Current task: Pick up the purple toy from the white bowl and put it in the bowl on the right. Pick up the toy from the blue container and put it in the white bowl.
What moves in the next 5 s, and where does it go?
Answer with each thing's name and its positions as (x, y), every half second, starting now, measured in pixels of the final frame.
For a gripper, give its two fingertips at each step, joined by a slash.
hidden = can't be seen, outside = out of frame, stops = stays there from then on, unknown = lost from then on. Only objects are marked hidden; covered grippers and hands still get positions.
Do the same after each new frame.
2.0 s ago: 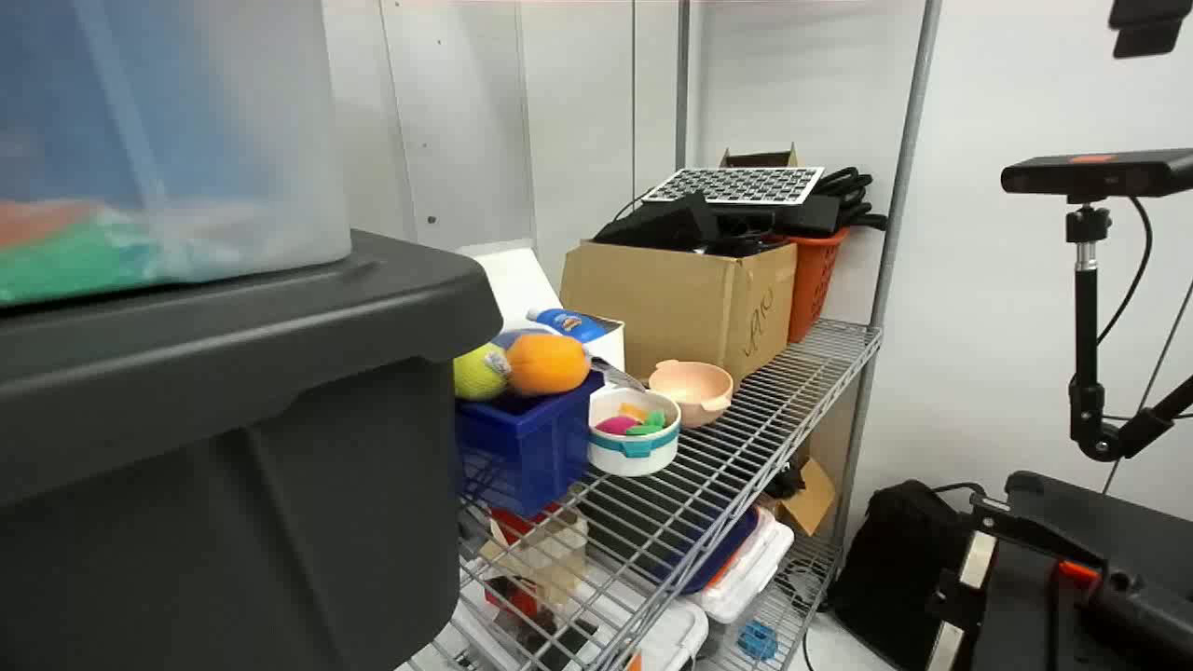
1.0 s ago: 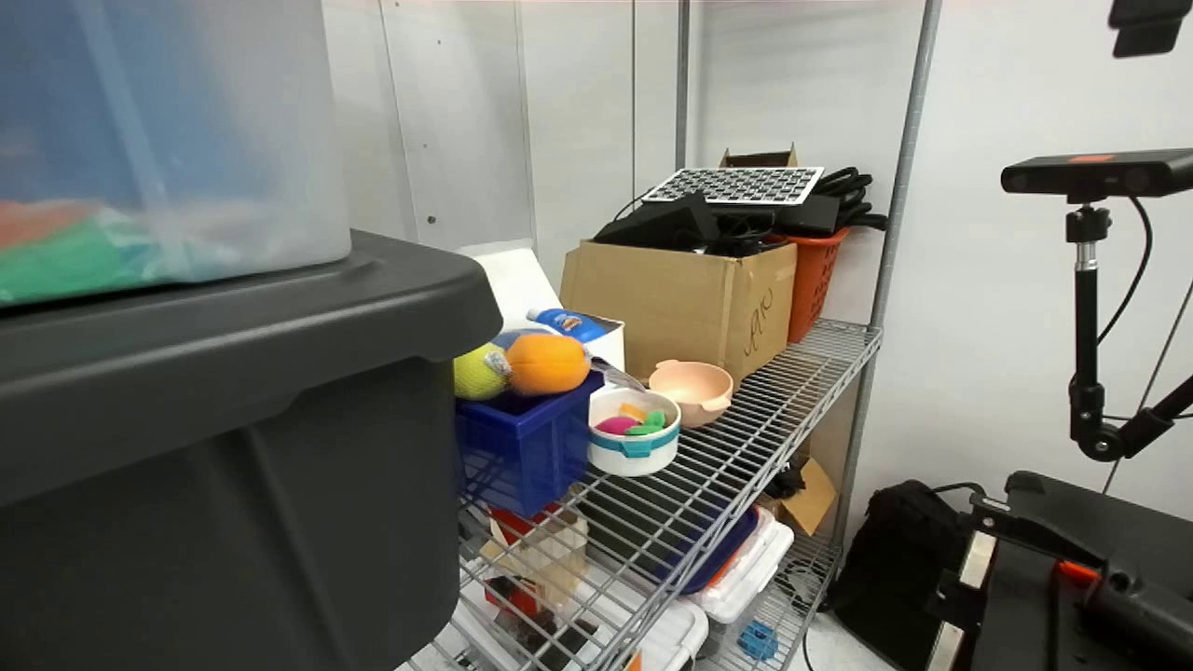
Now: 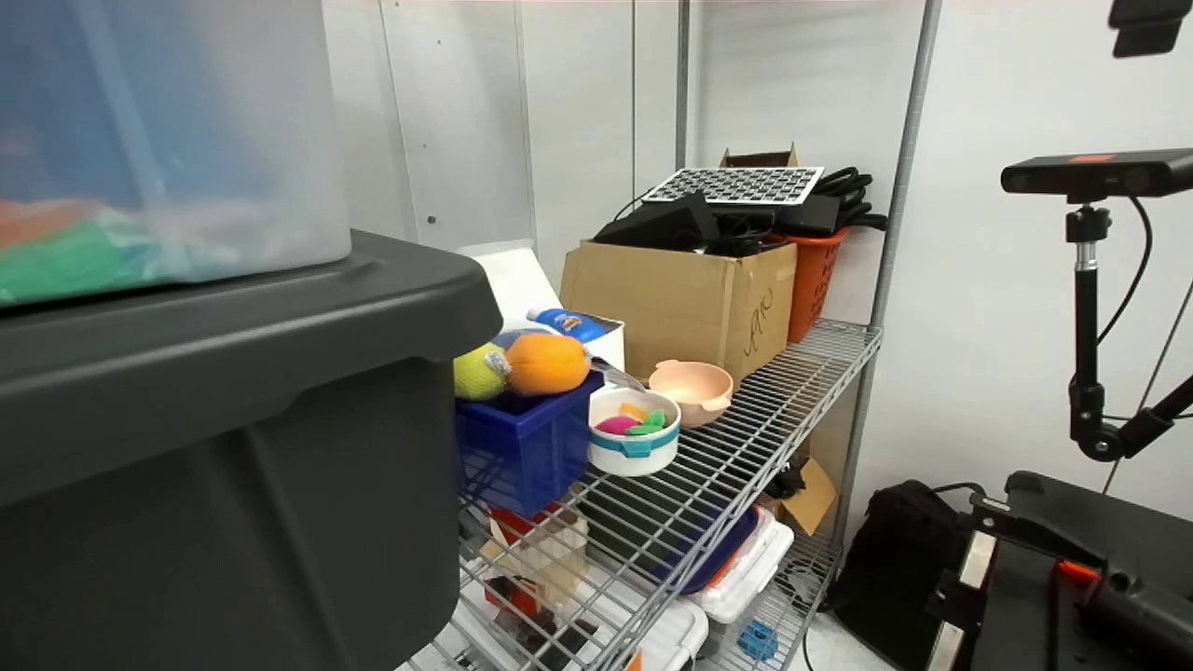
gripper: (1145, 51)/(1146, 25) (1145, 51)/(1146, 25) (1145, 51)/(1146, 25) (1145, 51)/(1146, 25) (1145, 51)/(1146, 25) (1145, 51)/(1146, 25) (1145, 51)/(1146, 25) (1145, 52)/(1146, 26) (1047, 106)/(993, 108) (914, 196)/(849, 212) (797, 253)/(737, 273)

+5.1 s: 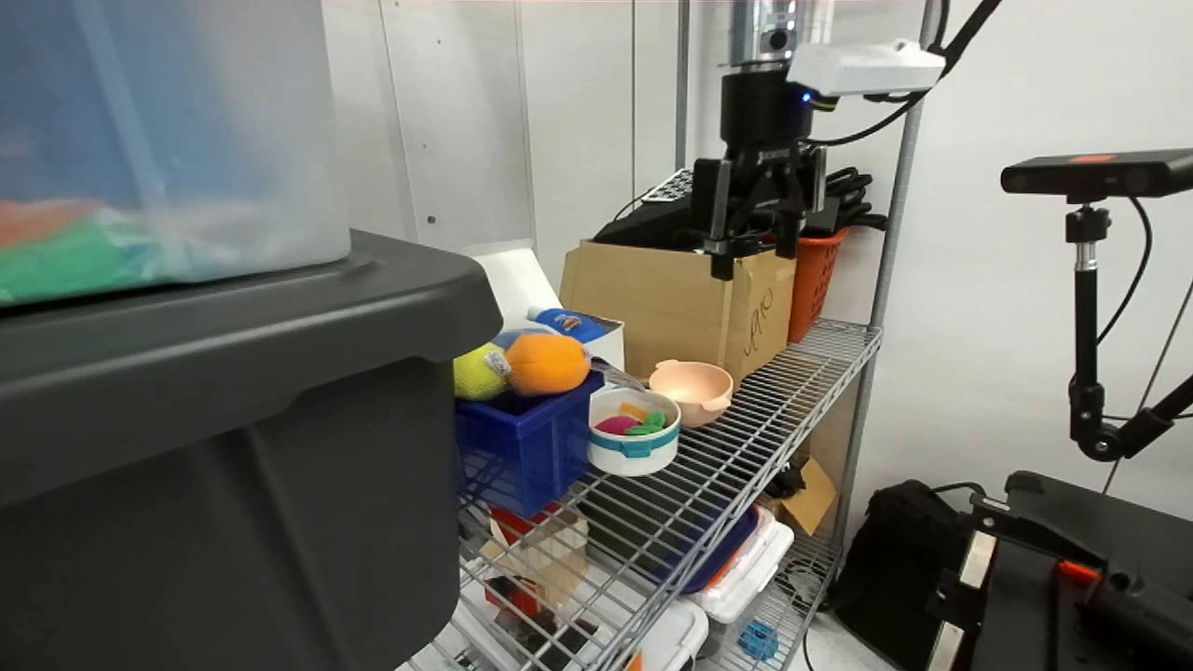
gripper: (784, 257)/(725, 278) (731, 315)/(677, 339) (712, 345)/(661, 370) (688, 369)/(636, 394) (678, 397)/(624, 424) (677, 408)/(623, 434) (669, 401)/(615, 425) (667, 399)/(612, 421) (660, 390)/(605, 412) (669, 381)/(614, 402) (673, 389)/(618, 410)

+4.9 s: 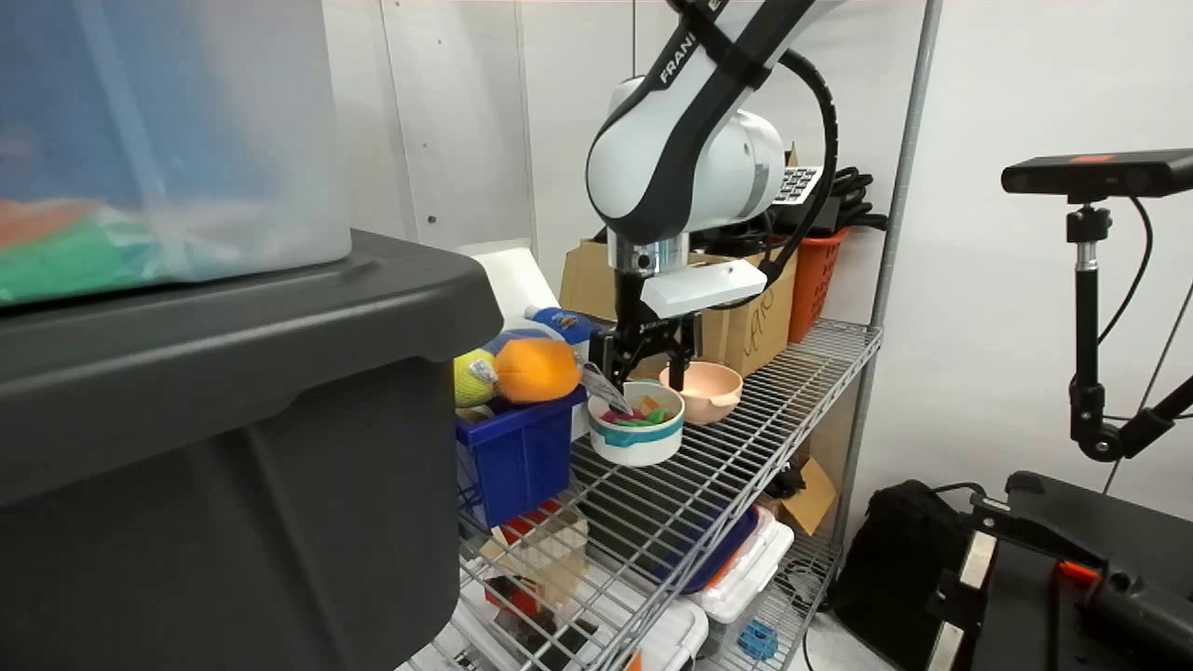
gripper: (674, 389)/(620, 410) (668, 386)/(614, 407) (674, 384)/(622, 404) (678, 396)/(626, 417) (669, 394)/(617, 415) (656, 390)/(603, 412) (651, 388)/(597, 410) (654, 394)/(601, 417) (656, 397)/(603, 420) (652, 421)/(621, 436) (638, 429)/(635, 431)

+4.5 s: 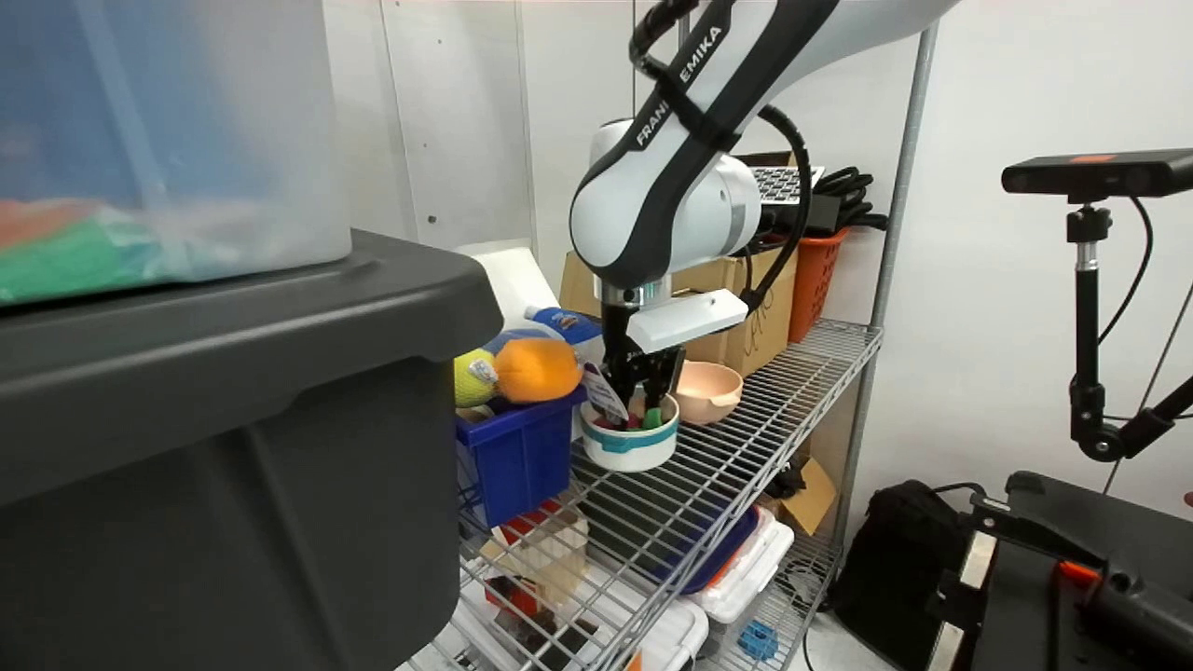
purple plush radish with green leaves: (628, 421) (624, 415) (621, 408) (625, 352) (662, 319) (690, 312) (706, 368) (709, 385) stops
gripper: (652, 422)/(622, 436) (638, 429)/(635, 430) (627, 406)/(625, 406) (630, 347)/(628, 348) (668, 317)/(665, 318) (697, 309)/(695, 309) (719, 304)/(699, 310) (732, 291)/(684, 304) (706, 291)/(654, 306) (665, 311)/(607, 329) (682, 330)/(623, 352)

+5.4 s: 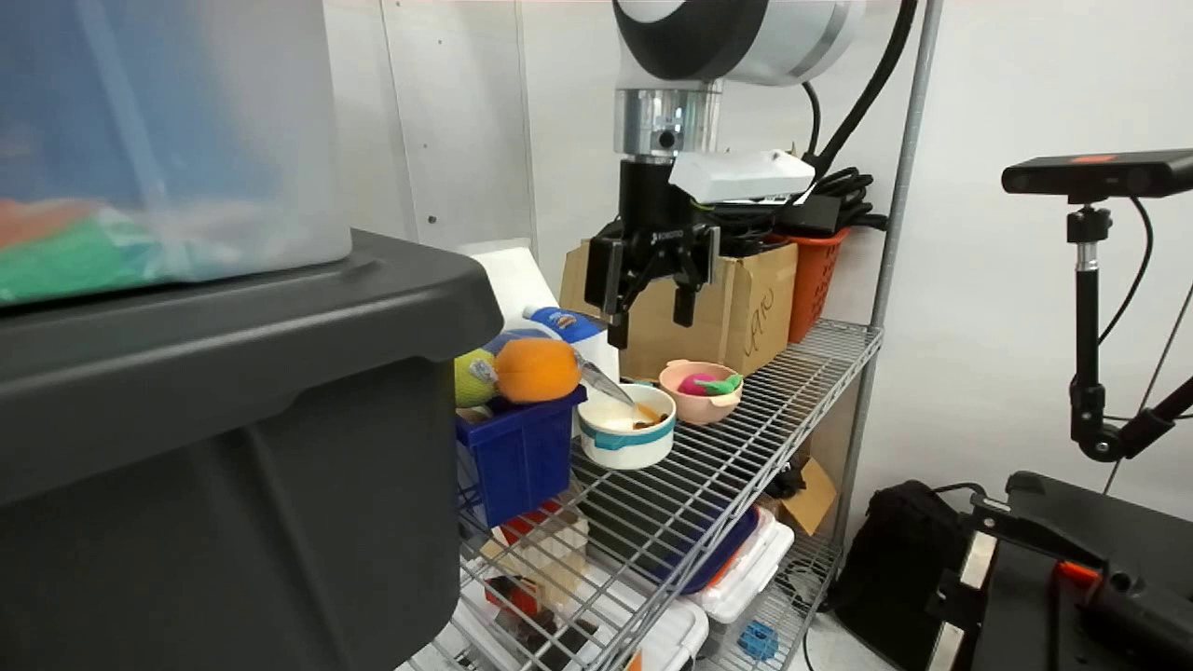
orange, green and blue plush toy: (513, 369) (513, 369) (513, 369) (513, 369) (516, 367) (517, 354) (524, 278) (553, 256) (612, 261) (678, 270) (688, 296)
gripper: (680, 324)/(620, 345) (641, 326)/(577, 346) (618, 365)/(559, 392) (623, 387)/(573, 414) (610, 391)/(591, 401) (596, 362)/(594, 363) (603, 284)/(602, 284) (633, 258)/(633, 258) (687, 255)/(686, 255) (753, 263)/(752, 263) (780, 273)/(779, 273)

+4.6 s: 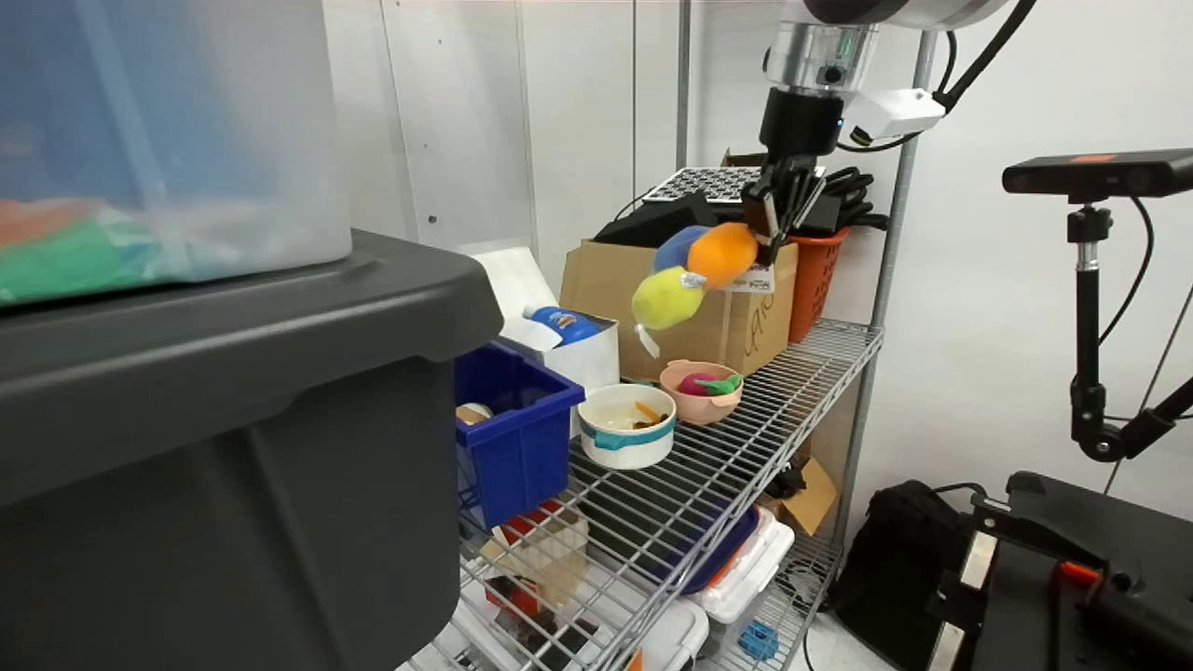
orange, green and blue plush toy: (692, 272) (688, 302) (684, 333) (678, 340) (669, 335) (654, 341) (641, 347) (639, 369) (639, 388) stops
gripper: (764, 263)/(763, 263) (778, 278)/(777, 279) (756, 323)/(755, 324) (750, 315)/(749, 316) (734, 325)/(733, 325) (716, 331)/(715, 332) (707, 334)/(706, 334) (708, 338)/(703, 341) (721, 326)/(690, 348) (747, 320)/(702, 353) (811, 323)/(773, 355)

